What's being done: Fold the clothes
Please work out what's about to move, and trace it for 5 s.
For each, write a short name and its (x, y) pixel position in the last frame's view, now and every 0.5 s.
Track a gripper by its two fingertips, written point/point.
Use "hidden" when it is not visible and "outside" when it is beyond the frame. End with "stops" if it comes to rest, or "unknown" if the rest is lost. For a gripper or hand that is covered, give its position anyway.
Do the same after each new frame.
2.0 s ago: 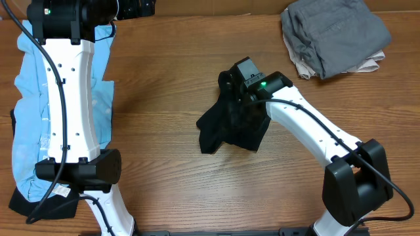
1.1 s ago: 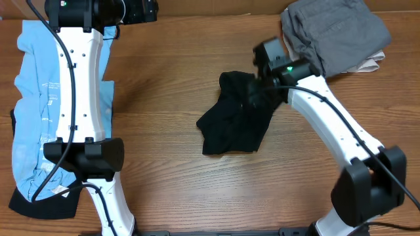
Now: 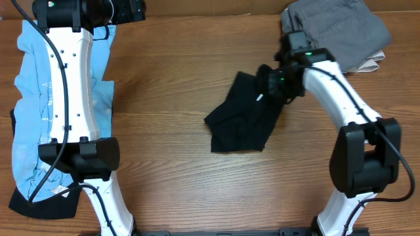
black garment: (248, 113) (254, 113) (254, 113) (254, 113) (254, 113) (254, 113) (254, 113) (254, 114) (255, 118) stops
robot's left gripper: (110, 12)/(144, 6) (110, 13)/(144, 6) (110, 13)/(144, 6) (110, 18)/(144, 12) (111, 22)/(145, 15) (111, 22)/(145, 15) (110, 21)/(144, 16) stops
robot's right gripper: (276, 93)/(276, 93) (271, 99)/(293, 104) (262, 81)/(268, 82) (254, 117)/(255, 117) (272, 128)/(272, 128) (259, 122)/(273, 125) (252, 126)/(262, 129) (262, 135)/(262, 135) (274, 155)/(276, 156) (265, 117)/(283, 122) (268, 96)/(284, 98)

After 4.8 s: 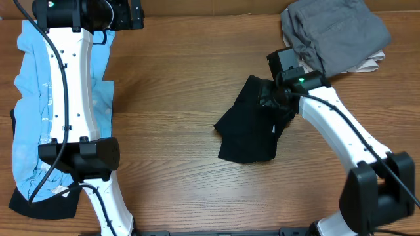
black garment: (256, 121) (256, 120) (258, 119) (258, 119) (246, 114) (248, 104) (266, 79) (304, 34) (330, 15) (336, 31) (337, 31)
robot's right gripper: (264, 96)/(282, 99) (291, 98)/(291, 98) (296, 108)/(321, 119) (271, 114)/(297, 127) (258, 117)/(271, 125) (263, 115)/(263, 115) (269, 70)/(270, 71) (331, 9)/(332, 9) (360, 1)/(360, 2) (353, 25)/(353, 45) (368, 41)/(372, 64)

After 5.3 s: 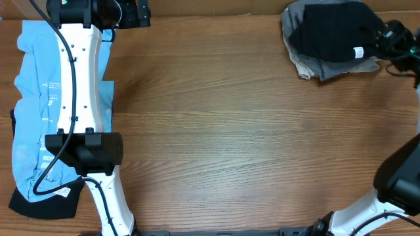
robot's right gripper: (372, 26)/(389, 45) outside/(375, 11) (335, 29)/(360, 40) outside/(378, 10) outside outside outside (342, 53)/(378, 66) (322, 110)/(351, 117) (320, 123)/(347, 130) (314, 129)/(341, 135)

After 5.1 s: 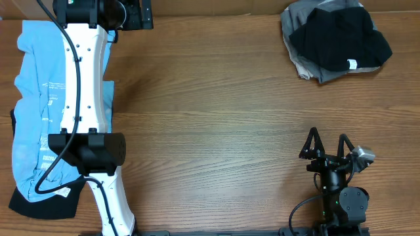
robot's left gripper: (116, 19)/(150, 16) (116, 19)/(150, 16) (116, 19)/(150, 16) (110, 22)/(147, 20) (114, 109)/(150, 106) (112, 84)/(150, 86) (102, 119)/(140, 120) (109, 134)/(144, 135) (109, 139)/(144, 138) stops

